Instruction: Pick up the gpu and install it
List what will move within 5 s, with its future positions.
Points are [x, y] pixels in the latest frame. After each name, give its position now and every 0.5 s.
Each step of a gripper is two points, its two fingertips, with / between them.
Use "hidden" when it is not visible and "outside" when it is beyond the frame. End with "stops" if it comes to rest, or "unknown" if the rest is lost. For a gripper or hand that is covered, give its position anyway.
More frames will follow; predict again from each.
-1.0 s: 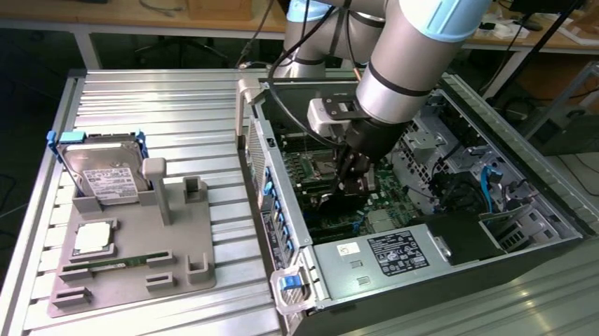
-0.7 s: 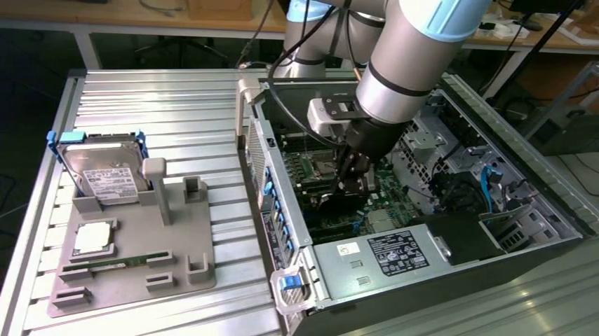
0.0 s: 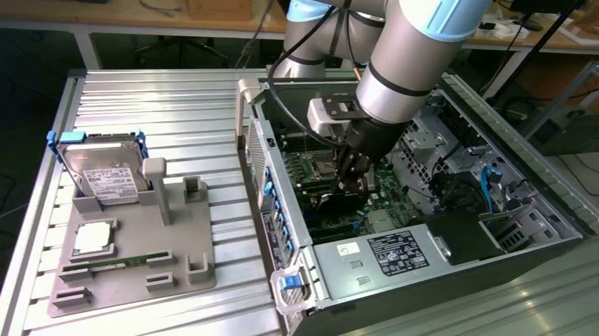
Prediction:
gripper: [337, 189]/[337, 189] [337, 189]/[337, 189] [336, 190]/[337, 190] [335, 193]/[335, 194] [335, 194]/[335, 194] [337, 188]/[337, 188] [337, 185]/[337, 185] [332, 185]/[333, 185] [326, 185]/[326, 186] [319, 186]/[319, 186] [312, 186]/[312, 187]

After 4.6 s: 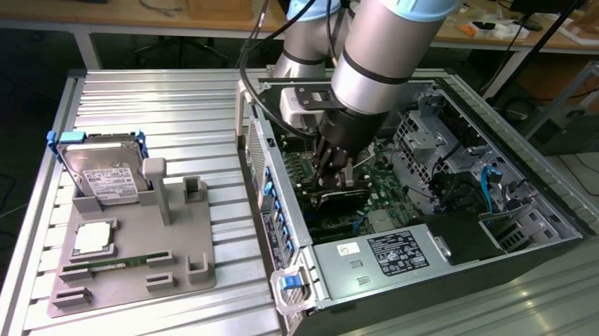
gripper: [317, 186]/[317, 186] [311, 186]/[311, 187] [304, 187]/[304, 187] [298, 188]/[298, 188] [293, 188]/[293, 188] [292, 187]/[292, 187] [291, 186]/[291, 186] stops

